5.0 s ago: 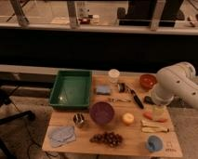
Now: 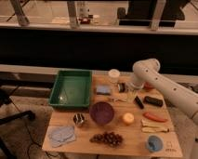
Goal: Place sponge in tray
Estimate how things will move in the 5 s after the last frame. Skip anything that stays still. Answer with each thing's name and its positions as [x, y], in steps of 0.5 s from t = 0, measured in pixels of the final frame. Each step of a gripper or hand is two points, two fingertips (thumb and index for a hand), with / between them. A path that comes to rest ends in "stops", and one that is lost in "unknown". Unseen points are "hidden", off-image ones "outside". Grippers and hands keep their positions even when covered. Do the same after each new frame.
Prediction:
human hand: outside outside outside outside outside outside [181, 8]/[182, 10] outside [89, 15]/[90, 18] [89, 13]/[90, 16] [88, 12]/[90, 14]
robot's right gripper: [128, 101]/[126, 84] [125, 99]/[123, 82] [122, 98]/[120, 81] [120, 98]/[117, 82] [118, 98]/[115, 82] [115, 96]/[111, 80] [110, 93]/[106, 77] [105, 94]/[101, 79] [103, 95]/[99, 80] stops

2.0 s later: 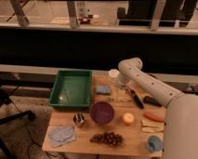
blue sponge: [103, 90] [103, 90] [103, 90] [103, 90] [103, 90] [103, 90] [103, 90] [104, 89] [102, 89] [100, 88] [98, 88]
human hand: outside outside [181, 8]/[182, 10] outside [89, 15]/[90, 18] [89, 13]/[90, 16] [88, 12]/[90, 14] [102, 19]/[104, 20] outside outside outside
robot's right gripper: [118, 98]/[115, 82] [115, 96]/[111, 80] [110, 93]/[106, 77] [105, 94]/[101, 79] [103, 95]/[99, 80] [102, 95]/[99, 80] [102, 95]/[99, 81] [102, 92]/[101, 85] [102, 87]/[102, 86] [104, 83]/[104, 82] [101, 78]/[101, 77]

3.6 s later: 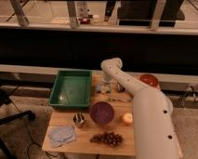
blue sponge: [104, 89] [102, 88] [100, 88] [98, 88] [96, 87] [94, 87] [92, 87] [91, 87] [87, 85] [81, 81] [72, 80]
robot's right gripper: [102, 91]/[101, 85] [102, 87]/[102, 86] [104, 82]/[104, 81] [101, 78]/[101, 76] [98, 79]/[97, 78] [95, 80]/[95, 79] [92, 82]/[91, 81] [88, 84]/[88, 83] [88, 86]/[86, 82] [84, 86]/[78, 71] [75, 85]/[65, 67]

